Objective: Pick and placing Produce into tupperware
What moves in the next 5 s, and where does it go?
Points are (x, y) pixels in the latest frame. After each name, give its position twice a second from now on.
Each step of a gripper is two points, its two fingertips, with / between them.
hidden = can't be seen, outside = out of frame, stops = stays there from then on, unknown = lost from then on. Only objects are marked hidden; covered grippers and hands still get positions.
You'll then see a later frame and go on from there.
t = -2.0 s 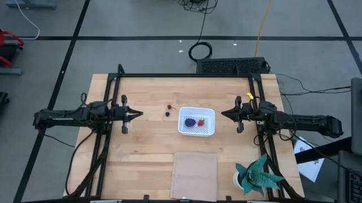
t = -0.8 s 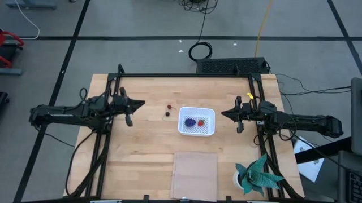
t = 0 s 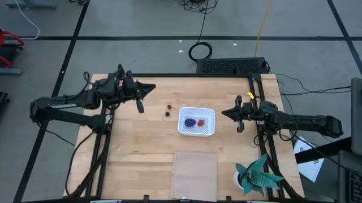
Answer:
robot's left gripper: (156, 84)/(156, 85) (157, 76)/(158, 77) (164, 81)/(164, 82) (166, 82)/(167, 83) (166, 87)/(167, 88) (166, 88)/(166, 89) (167, 92)/(167, 93) (166, 90)/(167, 96) (167, 89)/(167, 99) (167, 92)/(168, 102) (163, 100)/(166, 108)

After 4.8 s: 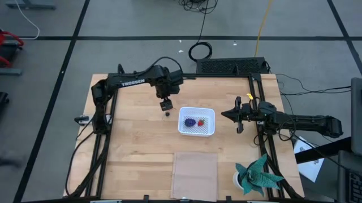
robot's left gripper: (164, 97)/(167, 106) (165, 103)/(167, 111) (168, 107)/(168, 116) (169, 108)/(169, 117) (167, 111)/(168, 119) (168, 109)/(170, 118) stops

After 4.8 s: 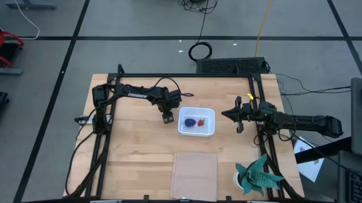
robot's left gripper: (168, 109)/(170, 115) (168, 110)/(169, 115) (168, 111)/(169, 114) (166, 110)/(167, 113) (170, 102)/(171, 106) (172, 95)/(173, 99) (171, 92)/(172, 96) (169, 88)/(170, 92) (169, 88)/(170, 92) (174, 93)/(175, 97) (179, 102)/(179, 106)

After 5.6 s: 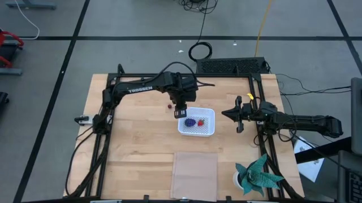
red strawberry: (201, 123) (201, 123) (201, 123) (201, 123) (201, 123) hidden hidden hidden (200, 123) hidden (191, 129)
robot's left gripper: (185, 105)/(185, 109) (193, 114)/(192, 118) (199, 120)/(197, 123) (199, 123)/(197, 126) (197, 122)/(194, 125) (195, 123)/(193, 126) (195, 123)/(193, 126) (199, 124)/(197, 127) (199, 121)/(198, 125) stops

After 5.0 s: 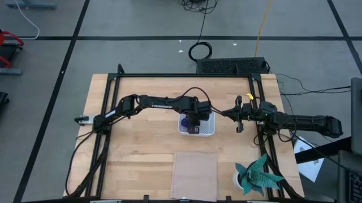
robot's left gripper: (199, 119)/(198, 123) (198, 119)/(198, 123) (197, 120)/(197, 124) (197, 120)/(197, 124) (198, 120)/(197, 127) (199, 117)/(198, 124) (197, 119)/(197, 119) (196, 111)/(196, 111) (191, 95)/(191, 95) (177, 84)/(177, 84) (172, 88)/(172, 88)

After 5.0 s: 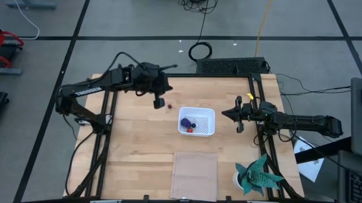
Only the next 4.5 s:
robot's left gripper: (172, 88)/(172, 88) (157, 91)/(157, 91) (152, 105)/(152, 105) (145, 110)/(145, 110) stops

